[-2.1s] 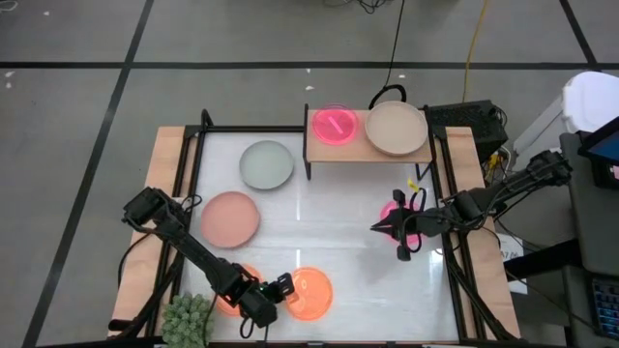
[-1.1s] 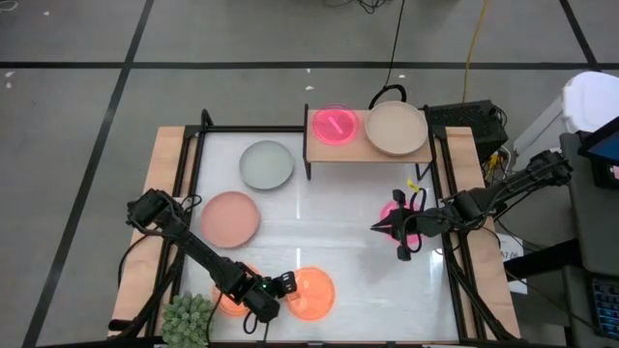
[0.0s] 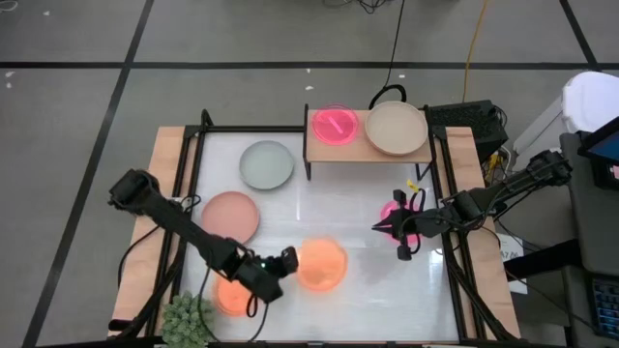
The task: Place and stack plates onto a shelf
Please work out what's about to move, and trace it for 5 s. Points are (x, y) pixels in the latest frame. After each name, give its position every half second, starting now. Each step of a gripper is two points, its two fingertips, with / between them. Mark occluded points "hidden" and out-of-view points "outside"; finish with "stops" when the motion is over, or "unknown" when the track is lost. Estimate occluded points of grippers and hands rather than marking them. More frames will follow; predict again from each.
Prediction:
translucent orange plate: (320, 264) (330, 204) (340, 144) (344, 124) (345, 117) (341, 118) (339, 117) (336, 119) (335, 124) stops
robot's left gripper: (297, 269)/(297, 269) (313, 221)/(313, 221) (325, 158)/(325, 159) (331, 134)/(331, 134) (331, 135)/(331, 135) (327, 136)/(327, 136) (327, 136)/(327, 136) (324, 138)/(324, 138) (325, 136)/(324, 140) (324, 136)/(324, 144) (304, 152)/(304, 161)

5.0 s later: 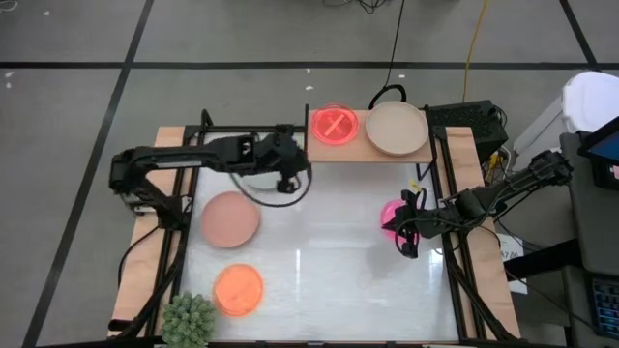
grey-green plate: (266, 164) (266, 164) (266, 164) (267, 164) (267, 164) (266, 164) (265, 164) (265, 168) (269, 189) (283, 223) (288, 243)
robot's left gripper: (304, 152)/(304, 161) (274, 174)/(273, 184) (268, 188)/(267, 196) (270, 182)/(270, 190) (267, 185)/(268, 193) (266, 183)/(267, 190) (266, 185)/(266, 190) (267, 193)/(267, 193) (256, 210)/(256, 210) (264, 246)/(264, 246) (262, 265)/(261, 265)
robot's right gripper: (382, 227)/(382, 227) (381, 228)/(381, 227) (381, 230)/(382, 229) (380, 230)/(380, 229) (380, 230)/(380, 229) (380, 230)/(380, 229) (380, 230)/(380, 229) (380, 230)/(380, 229) (373, 238)/(373, 237) (353, 246)/(353, 246) (331, 266)/(329, 259)

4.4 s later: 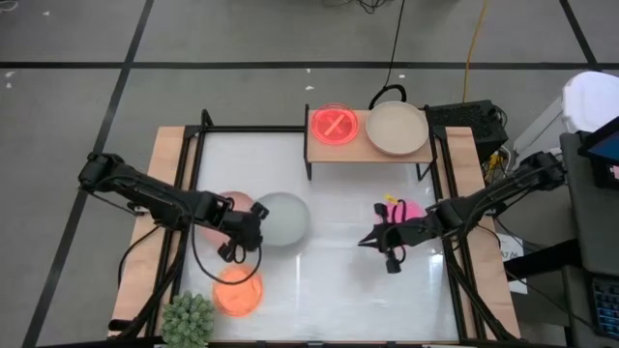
grey-green plate: (281, 219) (287, 239) (293, 258) (294, 258) (298, 256) (307, 246) (335, 233) (356, 197) (368, 146) (381, 130) (392, 119)
robot's left gripper: (260, 240)/(260, 240) (264, 261)/(263, 262) (264, 268)/(263, 269) (266, 268)/(265, 269) (281, 257)/(275, 262) (292, 253)/(283, 268) (296, 239)/(292, 257) (292, 241)/(289, 259) (293, 242)/(290, 259) (294, 240)/(291, 258) (295, 236)/(293, 254)
robot's right gripper: (358, 244)/(358, 243) (334, 260)/(333, 255) (321, 278)/(317, 270) (319, 274)/(318, 272) (319, 274)/(318, 274) (328, 269)/(328, 269) (351, 260)/(351, 260) (369, 226)/(369, 226) (379, 178)/(379, 177) (390, 149)/(390, 149) (394, 146)/(394, 146)

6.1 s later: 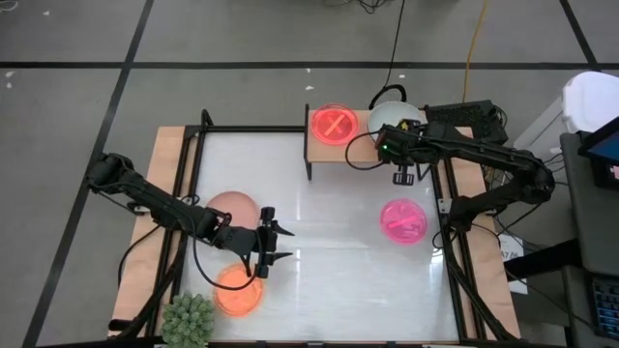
translucent pink plate: (403, 221) (403, 221) (403, 221) (403, 221) (403, 221) (403, 221) (404, 221) (405, 219) (393, 224) (370, 212) (358, 189)
robot's right gripper: (398, 152)/(398, 152) (393, 151)/(394, 145) (389, 167)/(392, 159) (384, 213)/(386, 205) (391, 250)/(393, 242) (399, 247)/(401, 240) (401, 244)/(402, 239) (402, 241)/(402, 241) (392, 243)/(392, 243) (372, 234)/(372, 234) (361, 212)/(361, 212)

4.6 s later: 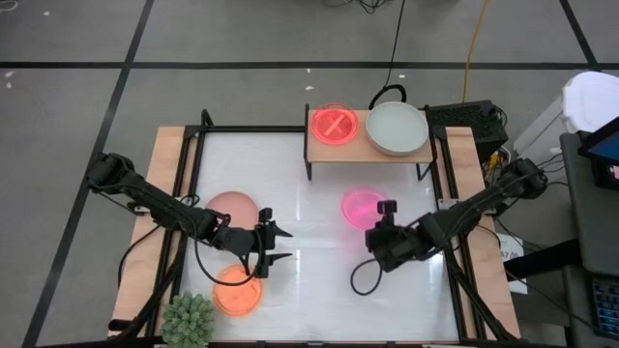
translucent pink plate: (365, 209) (356, 184) (348, 156) (339, 129) (335, 124) stops
robot's left gripper: (293, 237)/(292, 255) (293, 237)/(292, 255) (293, 237)/(292, 255) (293, 237)/(292, 255) (293, 237)/(292, 255) (293, 237)/(292, 255) (293, 237)/(292, 255) (293, 237)/(292, 255) (292, 237)/(291, 255) (273, 233)/(273, 249) (252, 227)/(255, 241)
robot's right gripper: (369, 229)/(369, 229) (360, 207)/(360, 207) (353, 177)/(353, 177) (345, 152)/(345, 152) (341, 139)/(341, 139) (337, 142)/(337, 142) (336, 141)/(336, 141) (336, 141)/(336, 134) (336, 155)/(337, 145) (346, 186)/(347, 176) (352, 211)/(353, 201)

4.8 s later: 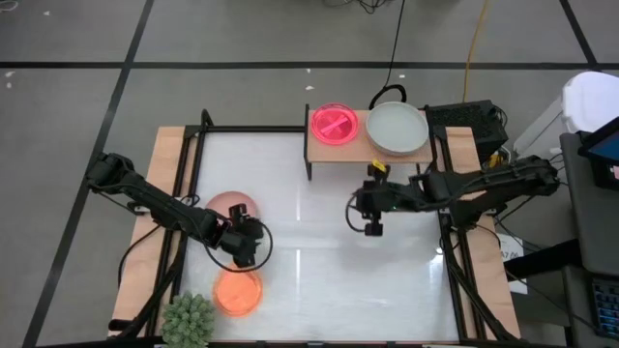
salmon pink plate: (230, 219) (230, 219) (230, 219) (229, 219) (241, 207) (274, 181) (304, 157) (327, 137) (339, 153) (346, 175) (346, 180)
robot's left gripper: (258, 228)/(260, 243) (241, 230)/(244, 245) (226, 237)/(228, 252) (225, 242)/(226, 245) (235, 238)/(235, 239) (264, 210)/(263, 211) (286, 185)/(286, 185) (308, 163)/(307, 164) (315, 176)/(314, 177) (320, 192)/(319, 193) (321, 197)/(320, 198)
robot's right gripper: (349, 204)/(350, 194) (356, 217)/(356, 207) (357, 222)/(358, 212) (356, 222)/(356, 212) (358, 222)/(358, 212) (369, 219)/(369, 209) (372, 227)/(372, 216) (375, 227)/(375, 217) (364, 219)/(365, 208) (353, 218)/(353, 209) (354, 212)/(354, 207)

